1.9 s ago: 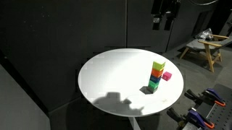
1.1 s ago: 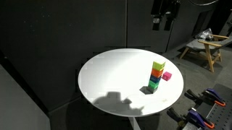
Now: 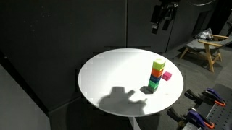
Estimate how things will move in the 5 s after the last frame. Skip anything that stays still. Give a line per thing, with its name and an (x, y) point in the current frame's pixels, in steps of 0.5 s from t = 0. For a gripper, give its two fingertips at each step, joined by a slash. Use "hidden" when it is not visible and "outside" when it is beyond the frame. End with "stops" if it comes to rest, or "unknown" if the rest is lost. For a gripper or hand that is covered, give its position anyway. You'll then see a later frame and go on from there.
gripper: (165, 31)/(155, 34) (168, 33)/(158, 37) (172, 34)/(162, 38) (171, 38)/(162, 43) (169, 43)/(161, 48) (166, 46)/(159, 51) (166, 49)/(159, 54) (167, 52)/(161, 57) (167, 53)/(160, 59) (167, 55)/(160, 61) (165, 56)/(159, 62)

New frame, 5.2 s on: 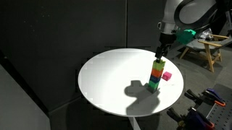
lime green hollow block: (159, 65) (159, 65) (159, 65) (159, 65) (159, 65) (159, 65) (159, 65) (159, 64) (160, 62) (163, 59) (166, 58)
gripper: (165, 57)/(158, 62) (164, 57)/(157, 63) (164, 57)/(157, 63) (163, 58)/(157, 63) (163, 59)/(156, 65) (162, 60)/(155, 66) (161, 63)/(156, 67) (160, 64)/(157, 67) (161, 61)/(158, 64) (165, 58)/(161, 61) (168, 57)/(164, 60)

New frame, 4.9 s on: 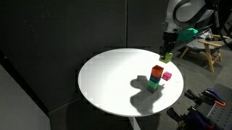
lime green hollow block: (166, 57) (166, 59) (167, 61) (170, 62) (174, 63) (175, 64) (173, 64) (172, 65) stops
gripper: (167, 57)/(163, 60) (167, 59)/(164, 62) (168, 61)/(165, 64) (171, 62)/(168, 65) (175, 63)/(172, 65) (176, 62)/(173, 65) (175, 63)/(171, 65) (173, 65)/(170, 67) stops

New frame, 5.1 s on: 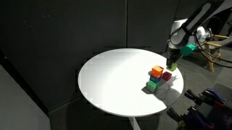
lime green hollow block: (172, 66) (171, 67) (170, 68) (168, 69) (168, 71) (168, 73) (167, 74) (167, 75) (166, 75) stops
gripper: (173, 66)/(170, 69) (172, 67)/(169, 69) (171, 68)/(168, 70) (169, 69)/(166, 71) (169, 70)/(166, 73) (170, 72)/(167, 75) (169, 72)/(166, 75) (168, 73)/(165, 76) stops

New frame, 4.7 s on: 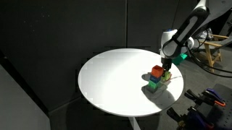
gripper: (167, 74)/(164, 77) (166, 74)/(163, 77) (165, 74)/(162, 77) (165, 74)/(162, 76) (166, 72)/(161, 77) (167, 72)/(161, 76) (167, 72)/(161, 76) (168, 70)/(162, 75) (168, 69)/(161, 74) (168, 67)/(161, 72) (170, 63)/(163, 68)

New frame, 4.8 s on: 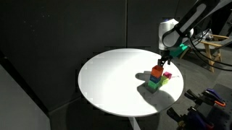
gripper: (169, 65)/(162, 70) (170, 61)/(163, 66) (172, 56)/(165, 61) (170, 54)/(164, 59) (169, 56)/(163, 61) (169, 58)/(163, 63) (169, 58)/(163, 63) (168, 60)/(162, 65) (168, 60)/(162, 66) (168, 60)/(162, 66) (166, 61)/(160, 67)

